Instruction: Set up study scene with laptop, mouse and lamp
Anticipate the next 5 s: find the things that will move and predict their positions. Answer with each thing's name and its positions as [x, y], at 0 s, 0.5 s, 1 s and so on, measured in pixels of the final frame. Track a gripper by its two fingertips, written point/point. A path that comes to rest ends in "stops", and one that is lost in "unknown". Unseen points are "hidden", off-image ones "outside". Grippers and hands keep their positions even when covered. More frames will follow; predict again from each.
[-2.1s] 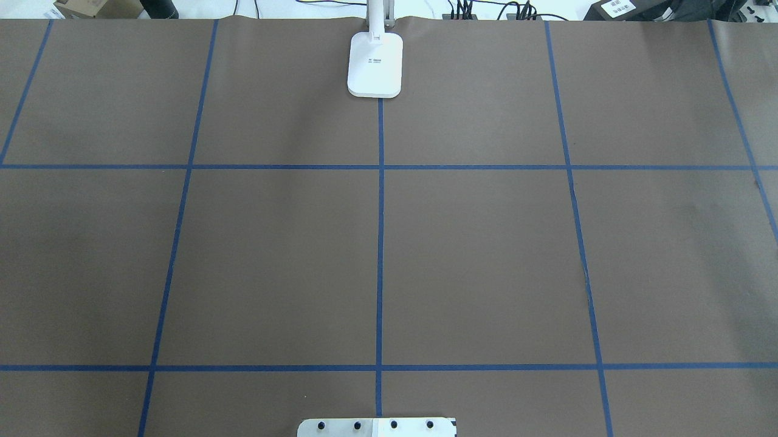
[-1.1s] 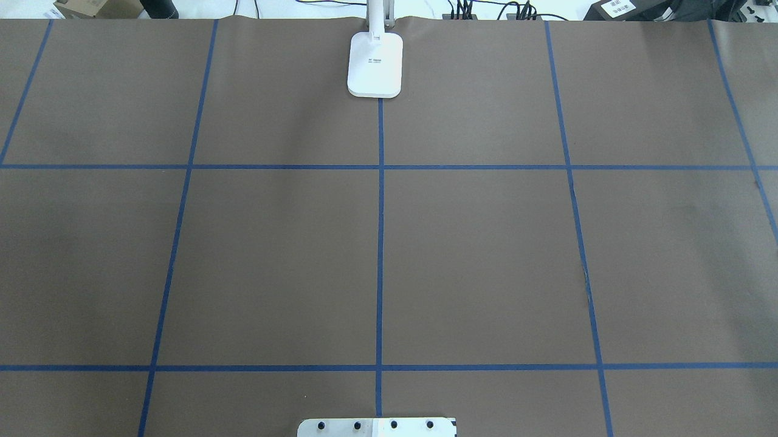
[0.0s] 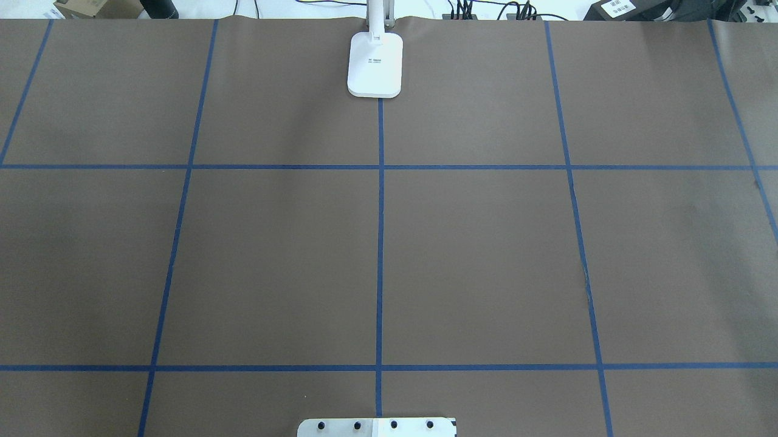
grey open laptop: hidden hidden hidden hidden hidden hidden hidden hidden hidden [32, 263] [67, 242]

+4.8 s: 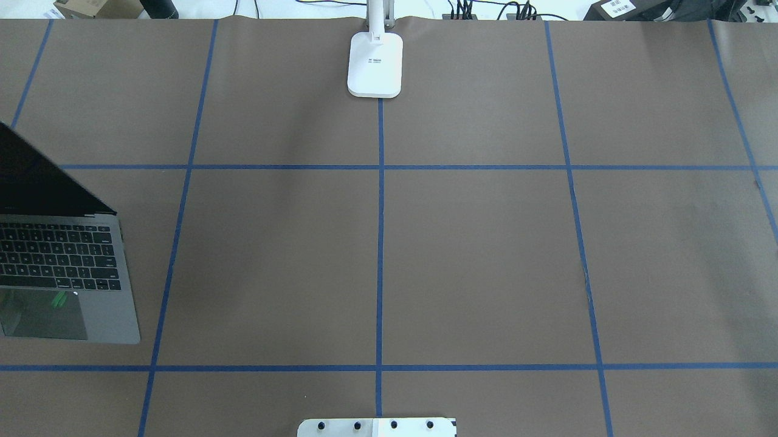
grey open laptop: [51, 245] [90, 238] [138, 246] [180, 262] [210, 262] [235, 258] [252, 251] [260, 244] [265, 239] [266, 233] [269, 228]
robot's left gripper: outside outside [66, 153]/[68, 151] [138, 174]/[139, 172] [186, 176]/[187, 174] [217, 168]/[218, 166] [236, 157]/[236, 155] [249, 148]/[249, 146] [254, 141]/[254, 140] [256, 137]/[257, 135] [259, 132]/[260, 130]

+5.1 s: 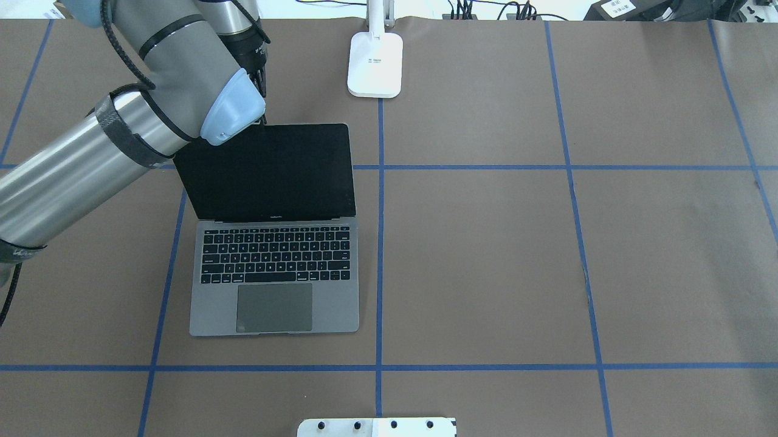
grey open laptop: [270, 227] [272, 223] [272, 217] [271, 211] [274, 206] stops
robot's left gripper: [260, 131]/[261, 130] [264, 127]/[265, 125] [263, 122]/[263, 120] [260, 113]/[260, 112] [263, 110]/[263, 109] [259, 119]/[264, 98] [251, 119]/[262, 83] [217, 118]/[235, 76] [172, 130]/[208, 89] [151, 120]/[203, 89] [126, 110]/[186, 94]

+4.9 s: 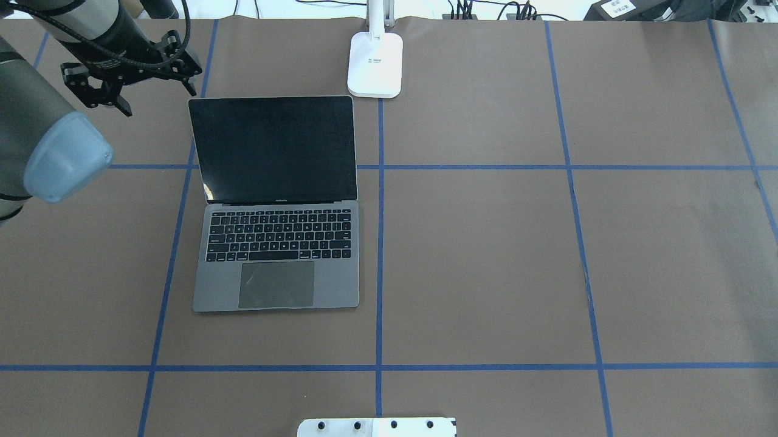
robot's left gripper: [131, 110]/[191, 92] [119, 108]/[179, 99] [119, 105]/[179, 99] [96, 126]/[154, 126] [90, 131]/[148, 132] [91, 130]/[148, 131] [91, 130]/[149, 131] [92, 129]/[150, 130] [93, 127]/[151, 129] [95, 128]/[153, 129] [99, 127]/[157, 126]

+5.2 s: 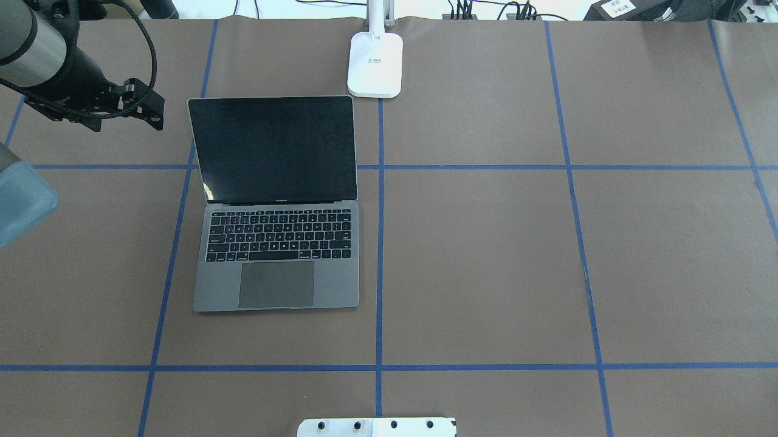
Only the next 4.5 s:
black mouse pad: hidden hidden hidden hidden [726, 278] [633, 261] [572, 259] [531, 258] [492, 256] [471, 248]
robot's left gripper: [101, 125]/[159, 124] [100, 125]/[158, 124] [84, 136]/[142, 138] [40, 170]/[97, 179] outside/[42, 207] outside/[20, 209] outside/[17, 210] outside/[15, 209] stops
robot's right gripper: outside outside outside outside [752, 239]/[752, 239] [631, 232]/[632, 232] [562, 233]/[562, 233] [510, 231]/[511, 231] [472, 224]/[472, 224] [445, 215]/[445, 215]

